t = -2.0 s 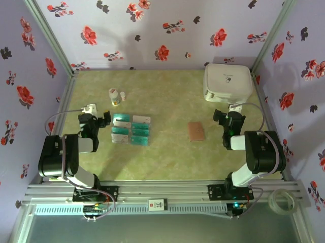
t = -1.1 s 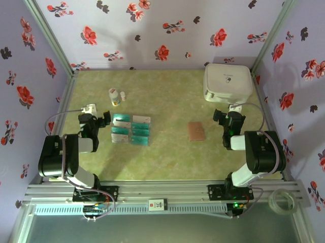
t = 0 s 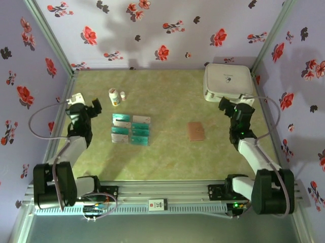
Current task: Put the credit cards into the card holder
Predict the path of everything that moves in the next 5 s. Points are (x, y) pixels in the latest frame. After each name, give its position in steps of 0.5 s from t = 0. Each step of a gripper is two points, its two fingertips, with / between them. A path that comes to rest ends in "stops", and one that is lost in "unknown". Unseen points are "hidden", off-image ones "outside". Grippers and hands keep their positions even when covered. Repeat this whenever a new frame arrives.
clear stand with credit cards: (131, 130) (131, 130) (131, 130) (131, 129) (129, 127) (133, 123) (145, 113) (152, 109) (157, 106) (159, 105) (159, 105)
robot's left gripper: (75, 106)/(93, 100) (83, 114)/(99, 104) (99, 128)/(113, 120) (103, 124)/(116, 116) (107, 123)/(120, 116) (114, 121)/(127, 115) (127, 111)/(140, 106) (141, 101)/(153, 97) (135, 97)/(148, 92) (128, 99)/(141, 95) (137, 119)/(151, 115)
robot's right gripper: (227, 99)/(245, 105) (203, 108)/(218, 113) (166, 139)/(181, 134) (152, 144)/(166, 137) (150, 141)/(164, 134) (154, 135)/(169, 130) (165, 124)/(180, 121) (176, 116)/(191, 115) (190, 110)/(208, 112) (205, 131)/(215, 137) (202, 139)/(207, 143)

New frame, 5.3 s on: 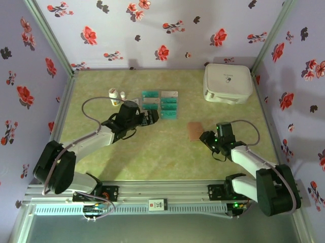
brown leather card holder: (196, 131) (196, 131) (194, 130) (193, 129) (191, 126) (167, 115) (152, 110) (148, 108) (147, 108) (147, 110) (148, 112)
robot's left gripper: (141, 117)/(156, 114) (142, 118)/(157, 115) (144, 120)/(159, 117) (145, 121)/(160, 118) (140, 117)/(155, 113) (137, 115)/(148, 106) (138, 109)/(143, 100) (141, 105)/(143, 100) (140, 103)/(141, 100) (141, 104)/(142, 104) (145, 105)/(146, 105)
robot's right gripper: (202, 137)/(206, 142) (201, 136)/(204, 139) (201, 134)/(204, 137) (201, 134)/(201, 134) (199, 128)/(199, 128) (175, 114)/(175, 114) (158, 109)/(158, 109) (155, 109)/(155, 109) (154, 108)/(154, 108) (162, 109)/(168, 114) (156, 114)/(166, 114)

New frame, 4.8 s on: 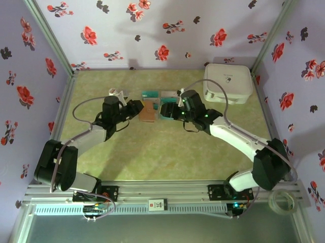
brown leather card holder: (147, 111) (149, 113) (151, 115) (152, 117) (152, 117) (153, 118) (152, 123) (153, 127) (154, 132) (154, 135) (156, 138)
robot's left gripper: (143, 104)/(144, 103) (146, 106)/(147, 105) (148, 106)/(149, 106) (150, 109)/(150, 108) (150, 108)/(150, 108) (150, 108)/(150, 108) (148, 116)/(152, 113) (147, 121)/(153, 117) (145, 129)/(151, 125) (142, 132)/(148, 128) (144, 133)/(152, 130)
robot's right gripper: (162, 110)/(172, 112) (151, 116)/(162, 115) (152, 114)/(162, 113) (175, 125)/(184, 125) (166, 116)/(174, 117) (163, 116)/(166, 117) (163, 116)/(163, 116) (155, 116)/(155, 116) (155, 122)/(155, 122) (165, 126)/(165, 126) (175, 132)/(175, 132)

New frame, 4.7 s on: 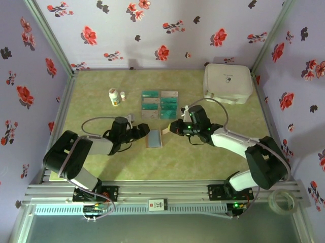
robot's left gripper: (143, 132)/(150, 128) (144, 133)/(153, 131) (145, 135)/(152, 134) (147, 133)/(152, 132) (147, 133)/(152, 132) (144, 130)/(150, 129) (144, 129)/(148, 128) (146, 128)/(147, 127) (152, 125)/(152, 125) (149, 126)/(149, 126) (147, 126)/(147, 126)
robot's right gripper: (169, 128)/(169, 128) (178, 134)/(178, 134) (180, 137)/(182, 138) (183, 125)/(187, 127) (165, 133)/(167, 134) (167, 138)/(168, 138) (166, 137)/(167, 137) (166, 137)/(167, 137) (165, 136)/(166, 137) (168, 135)/(170, 136) (169, 127)/(172, 127)

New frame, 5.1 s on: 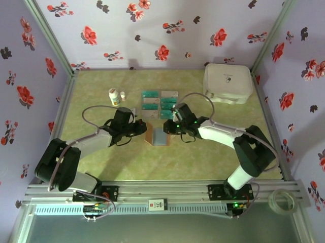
robot's left gripper: (146, 127)/(146, 127) (138, 132)/(143, 132) (134, 137)/(140, 136) (133, 136)/(142, 135) (130, 126)/(139, 124) (141, 129)/(148, 128) (142, 134)/(148, 133) stops
robot's right gripper: (165, 128)/(167, 129) (162, 135)/(164, 135) (162, 136)/(164, 136) (160, 136)/(165, 136) (163, 127)/(169, 128) (165, 127)/(170, 128) (161, 130)/(165, 131) (162, 129)/(167, 130) (158, 128)/(163, 129) (159, 130)/(163, 131) (161, 130)/(165, 131)

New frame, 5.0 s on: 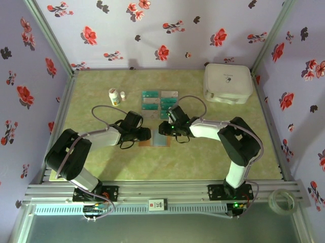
robot's left gripper: (142, 136)/(149, 135) (142, 136)/(150, 135) (143, 137)/(151, 137) (147, 138)/(156, 139) (148, 138)/(157, 140) (148, 139)/(154, 141) (148, 139)/(154, 140) (148, 139)/(154, 140) (148, 139)/(154, 140) (141, 132)/(151, 134) (126, 125)/(139, 125)
robot's right gripper: (161, 130)/(165, 131) (159, 132)/(163, 132) (158, 131)/(162, 132) (158, 131)/(162, 132) (157, 132)/(161, 132) (156, 131)/(162, 132) (157, 130)/(163, 131) (157, 132)/(164, 134) (156, 133)/(162, 134) (151, 129)/(157, 131) (143, 131)/(149, 132)

